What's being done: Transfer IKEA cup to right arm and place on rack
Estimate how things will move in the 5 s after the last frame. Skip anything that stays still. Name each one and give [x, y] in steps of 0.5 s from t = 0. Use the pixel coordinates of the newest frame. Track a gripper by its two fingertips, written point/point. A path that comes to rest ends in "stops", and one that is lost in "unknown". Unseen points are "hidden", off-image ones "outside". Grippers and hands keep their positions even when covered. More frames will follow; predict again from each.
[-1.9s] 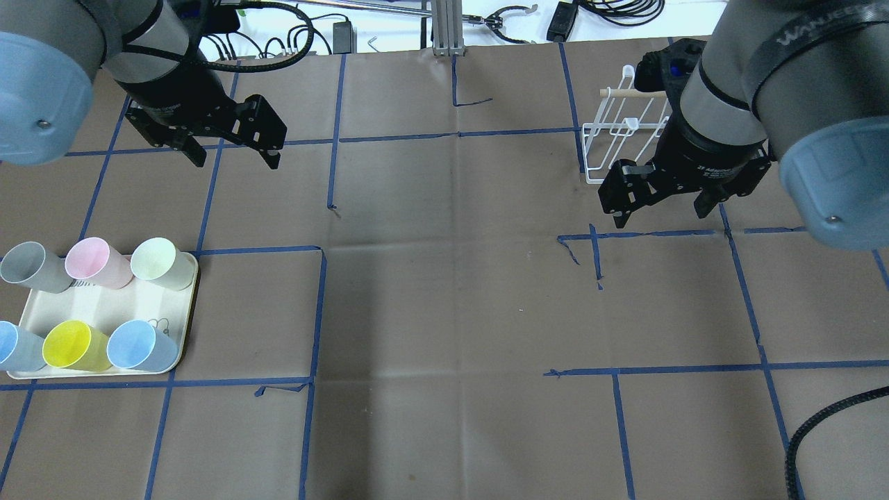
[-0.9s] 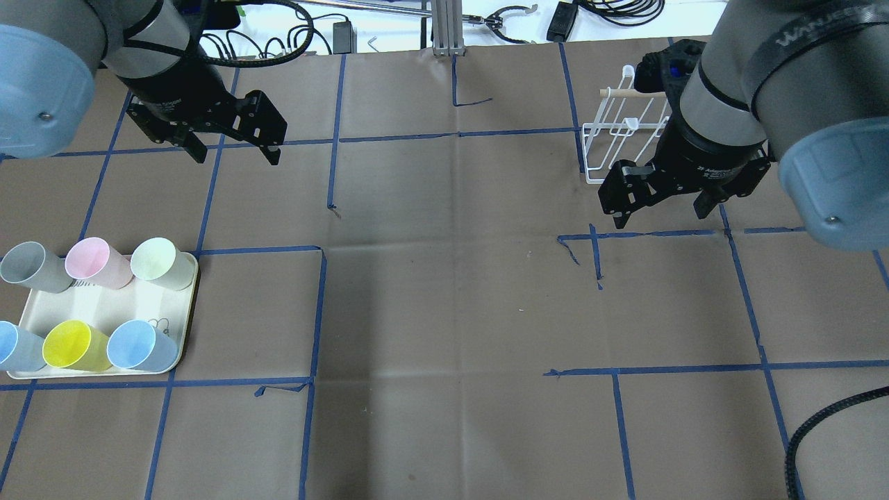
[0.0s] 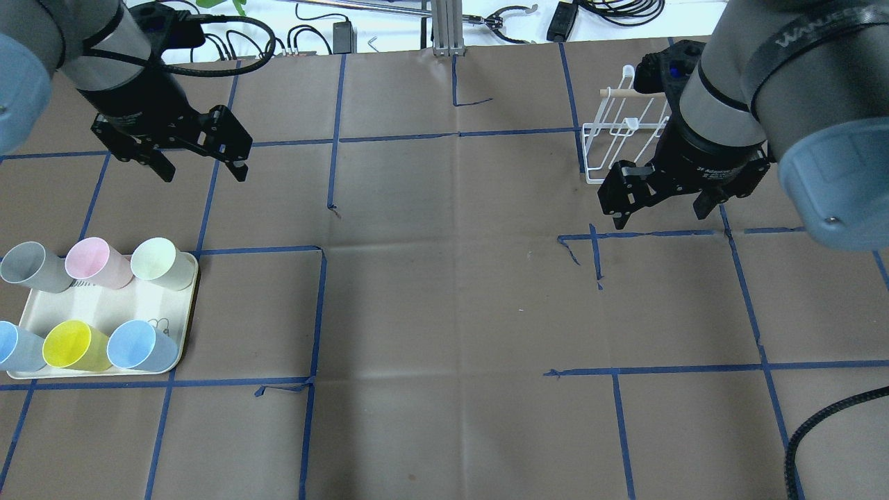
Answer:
white cup: [163, 264] [163, 264] [163, 264] [163, 264] [163, 264] [163, 264] [150, 262] [138, 260] [144, 215] [160, 147] [199, 91]
robot's left gripper: [173, 177]/[239, 176] [75, 194]/[139, 191] [71, 216]/[130, 213] [112, 239]/[166, 237] [138, 253]/[188, 251] [148, 261]/[196, 259] [164, 264]/[189, 263] [161, 262]/[162, 262] [125, 223]/[127, 223] [119, 156]/[120, 156] [204, 68]/[205, 68]
robot's right gripper: [619, 223]/[692, 215] [619, 223]/[692, 215] [619, 223]/[692, 215] [611, 220]/[684, 213] [573, 186]/[639, 193] [521, 151]/[570, 191] [505, 145]/[532, 201] [507, 148]/[525, 206] [509, 141]/[524, 197] stops

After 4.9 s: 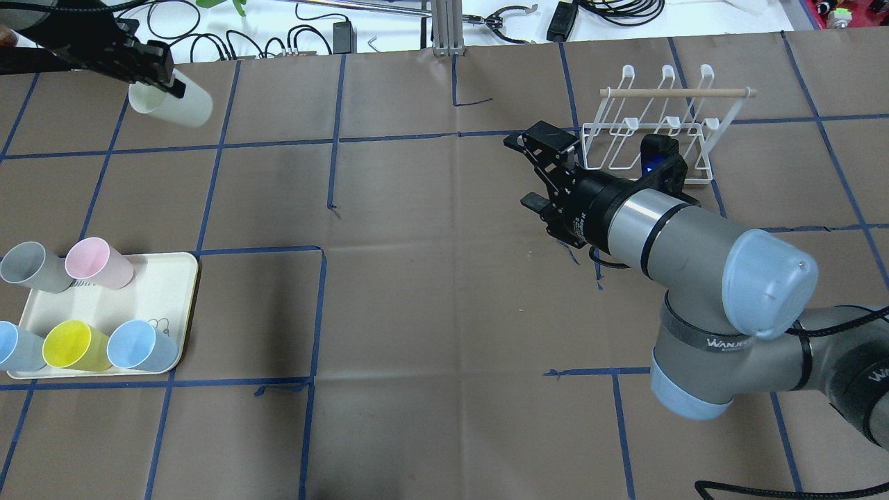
white cup: [171, 99] [265, 73] [354, 69] [407, 123] [432, 147] stops
robot's left gripper: [178, 95]/[179, 95] [265, 34]/[266, 34] [357, 82]/[358, 83] [413, 145]/[413, 146] [432, 168]/[433, 169] stops
robot's right gripper: [510, 140]/[524, 195] [512, 138]/[526, 193] [514, 135]/[528, 190] [514, 131]/[523, 188] [503, 118]/[507, 178] [484, 122]/[487, 182] [472, 118]/[477, 178] [460, 117]/[464, 177] [449, 109]/[455, 169] [442, 112]/[448, 170] [439, 119]/[444, 161]

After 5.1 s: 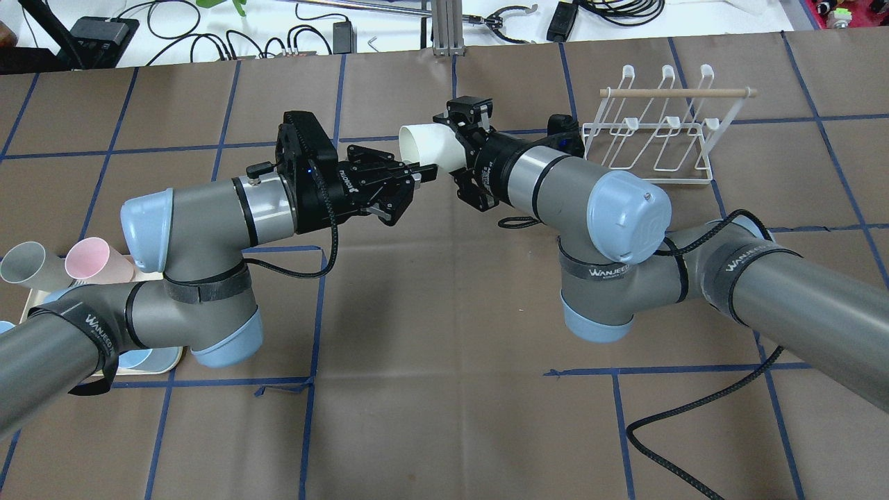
white cup: [435, 147] [436, 147] [439, 145] [489, 108] [546, 82] [600, 71] [631, 56] [640, 36] [631, 56] [621, 79] [622, 86]
robot's left gripper: [435, 169]/[436, 170] [431, 160]/[437, 167] [406, 143]/[438, 181] [356, 134]/[390, 170] [297, 108]/[339, 128] [273, 121]/[323, 124] [234, 154]/[295, 149] [193, 181]/[263, 176] [145, 243]/[214, 240] [69, 284]/[134, 283] [75, 301]/[135, 302]
robot's right gripper: [439, 118]/[444, 161] [440, 118]/[444, 159] [441, 116]/[446, 156] [483, 71]/[490, 112] [547, 43]/[568, 72] [602, 35]/[635, 49] [622, 21]/[658, 23] [626, 4]/[661, 3] [617, 30]/[651, 29] [612, 43]/[650, 42] [606, 42]/[655, 41]

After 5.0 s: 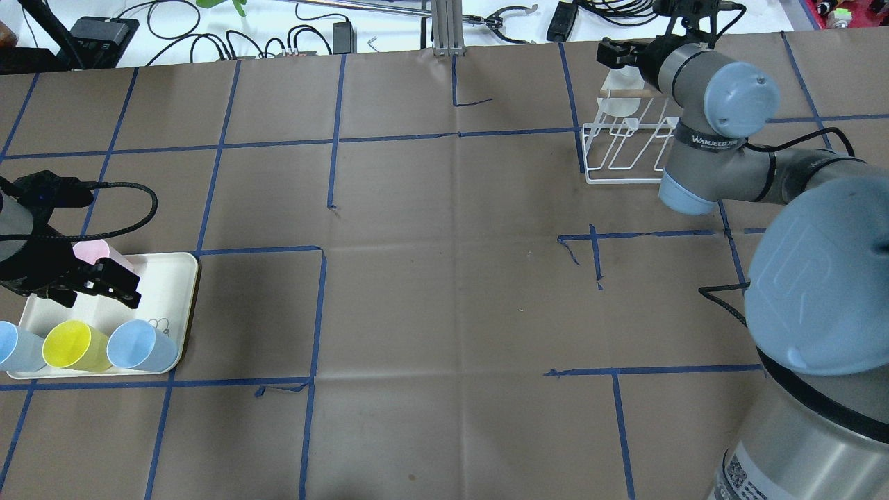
light blue cup: [142, 346] [142, 346] [142, 346] [142, 346] [142, 346] [120, 328] [74, 271] [113, 168] [173, 64] [261, 48] [349, 32]
robot's left gripper: [75, 301]/[135, 302] [113, 319]/[167, 320] [128, 334]/[179, 334] [121, 347]/[172, 347] [128, 349]/[168, 349] [141, 338]/[142, 338] [94, 276]/[96, 276] [93, 173]/[95, 173] [177, 63]/[178, 63] [272, 21]/[273, 21] [348, 53]/[348, 54]
robot's right gripper: [606, 42]/[655, 41] [604, 20]/[654, 18] [573, 0]/[627, 0] [536, 1]/[584, 21] [503, 15]/[542, 51] [477, 25]/[506, 72] [481, 41]/[499, 96] [485, 42]/[500, 99] stops

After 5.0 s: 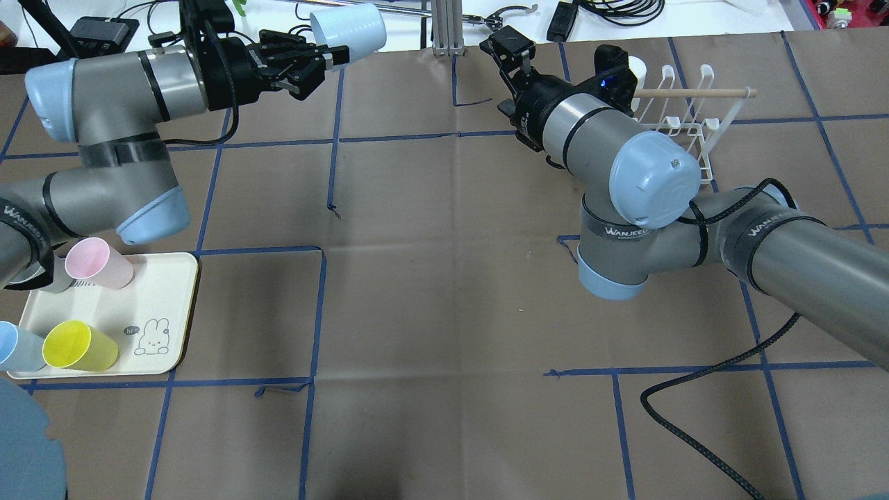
light blue cup: [349, 32] [383, 74] [394, 85] stops
robot's left gripper: [348, 53]/[348, 54] [383, 100]/[383, 102] [392, 108]/[393, 109] [393, 107]/[394, 109] [393, 107]/[394, 108] [393, 106]/[394, 108] [393, 106]/[394, 108] [393, 106]/[394, 107] [392, 105]/[393, 106] [389, 99]/[395, 107] [374, 86]/[397, 117]
robot's right gripper: [488, 45]/[502, 101] [487, 45]/[494, 105] [469, 55]/[475, 115] [439, 68]/[449, 128] [424, 61]/[435, 121] [410, 55]/[423, 115] [406, 49]/[418, 108] [404, 46]/[416, 105] [402, 52]/[412, 101] [401, 54]/[410, 96] [400, 53]/[409, 95]

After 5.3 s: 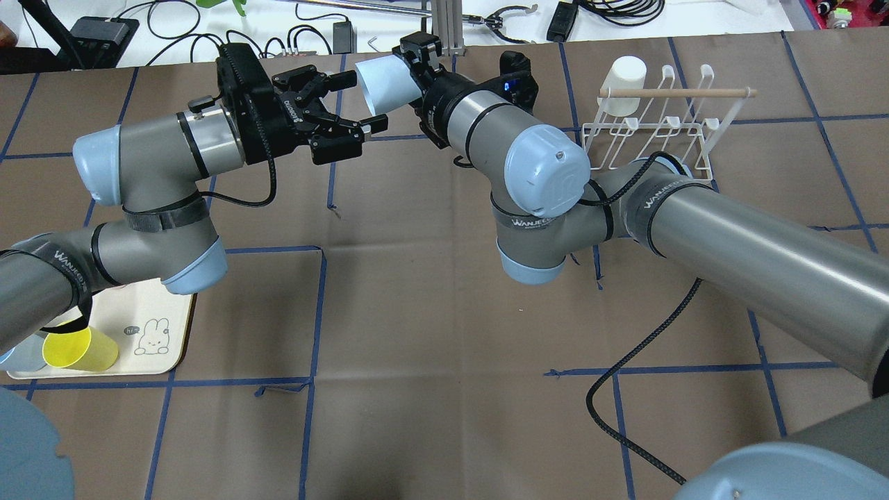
light blue cup: [392, 82] [457, 58] [523, 34] [590, 11] [669, 16] [707, 25] [717, 36] [722, 49] [711, 72] [702, 89] [702, 89]
robot's left gripper: [357, 79]/[385, 119] [297, 74]/[328, 108] [266, 43]/[305, 60] [264, 55]/[313, 59] [239, 123]/[297, 120] [200, 155]/[267, 152] [198, 163]/[266, 160] stops
robot's right gripper: [400, 51]/[410, 93] [428, 26]/[435, 68] outside/[525, 26] outside outside [705, 4]/[743, 7] [712, 18]/[749, 19] [709, 27]/[744, 28] [702, 44]/[737, 46] [701, 44]/[752, 47] [691, 36]/[742, 38]

